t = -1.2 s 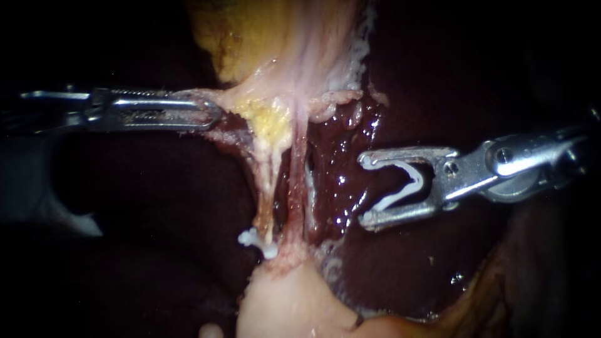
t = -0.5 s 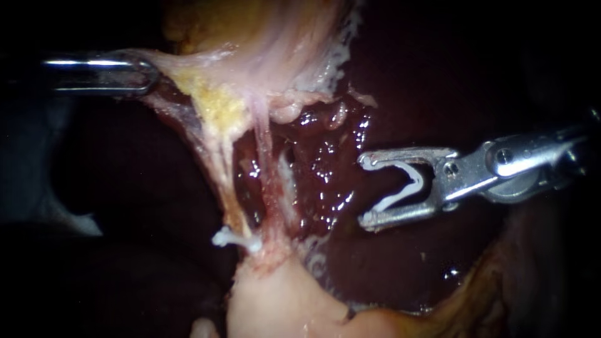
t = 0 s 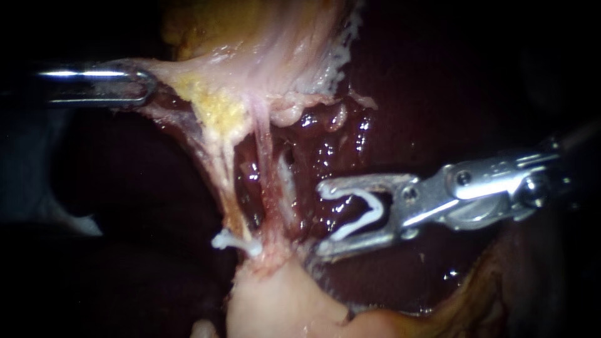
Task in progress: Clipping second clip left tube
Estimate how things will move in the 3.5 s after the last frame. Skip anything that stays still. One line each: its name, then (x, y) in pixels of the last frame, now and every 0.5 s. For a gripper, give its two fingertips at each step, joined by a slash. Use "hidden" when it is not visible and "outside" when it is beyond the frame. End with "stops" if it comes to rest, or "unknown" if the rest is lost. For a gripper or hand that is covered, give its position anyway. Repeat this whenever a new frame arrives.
white surgical clip: (358, 213) (305, 220) (279, 222) (258, 232) (237, 247) (221, 257) (215, 261) (213, 263)
white surgical clip: (236, 243) (238, 245) (235, 246) (231, 251) (226, 260) (223, 266) hidden hidden
right gripper: (319, 189)/(317, 253) (271, 198)/(267, 254) (247, 204)/(245, 254) (226, 217)/(226, 266) (204, 233)/(203, 282) (187, 248)/(187, 290) (182, 260)/(182, 285) (181, 266)/(182, 278)

